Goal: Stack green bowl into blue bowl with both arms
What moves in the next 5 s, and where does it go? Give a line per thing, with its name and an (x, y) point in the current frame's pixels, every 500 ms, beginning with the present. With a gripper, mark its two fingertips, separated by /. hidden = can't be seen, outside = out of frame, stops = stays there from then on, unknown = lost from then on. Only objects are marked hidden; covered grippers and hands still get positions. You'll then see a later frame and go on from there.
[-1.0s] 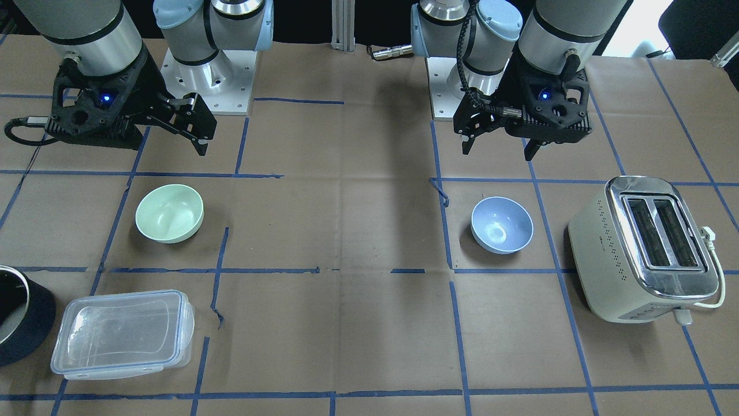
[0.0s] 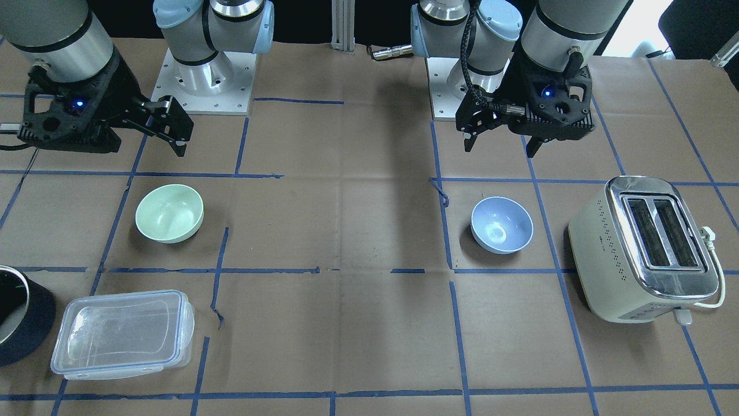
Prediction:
green bowl: (170, 214) (170, 214) (170, 214) (170, 214) (169, 213) (167, 212) (165, 212) (163, 203) (162, 191) (183, 175) (187, 171)
blue bowl: (502, 225) (502, 225) (502, 225) (502, 225) (503, 226) (504, 227) (504, 227) (476, 236) (437, 246) (366, 248) (340, 248)
robot's left gripper: (526, 153)/(469, 148) (534, 154)/(479, 150) (522, 170)/(473, 166) (495, 195)/(454, 192) (489, 211)/(452, 209) (488, 218)/(459, 217) (476, 223)/(473, 223) (450, 233)/(448, 233) (367, 243)/(365, 243) (323, 243)/(321, 243) (312, 233)/(302, 231)
robot's right gripper: (182, 150)/(123, 145) (136, 144)/(81, 141) (123, 146)/(74, 144) (141, 185)/(97, 183) (168, 200)/(129, 198) (164, 203)/(143, 202) (140, 206)/(138, 206) (116, 199)/(114, 199) (139, 177)/(137, 177) (151, 164)/(148, 164) (148, 166)/(145, 166)

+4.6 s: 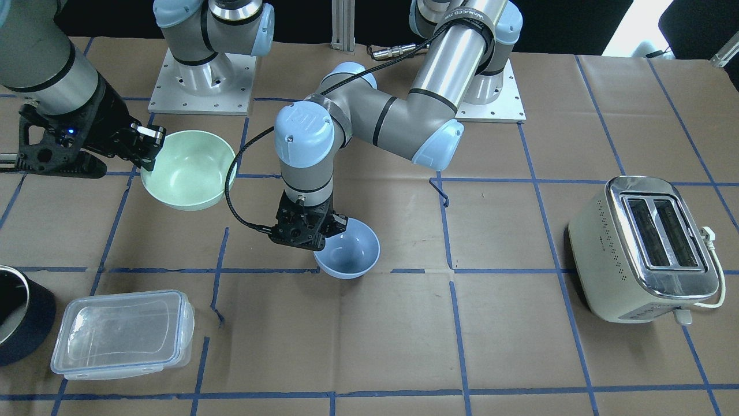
green bowl: (188, 170) (186, 171) (183, 172) (213, 185) (265, 206) (317, 228) (325, 234) (324, 240) stops
blue bowl: (346, 248) (338, 248) (329, 247) stops
robot's left gripper: (315, 238)/(314, 238) (317, 234)/(296, 230) (364, 217)/(317, 210) (455, 167)/(402, 162) (500, 161)/(445, 157) (506, 152)/(451, 148) stops
robot's right gripper: (151, 164)/(148, 164) (146, 167)/(144, 167) (141, 166)/(138, 166) (173, 168)/(171, 168) (259, 192)/(256, 192) (293, 222)/(291, 222) (293, 229)/(291, 229) (298, 231)/(285, 230) (295, 222)/(250, 217) (235, 161)/(181, 153) (218, 125)/(162, 116)

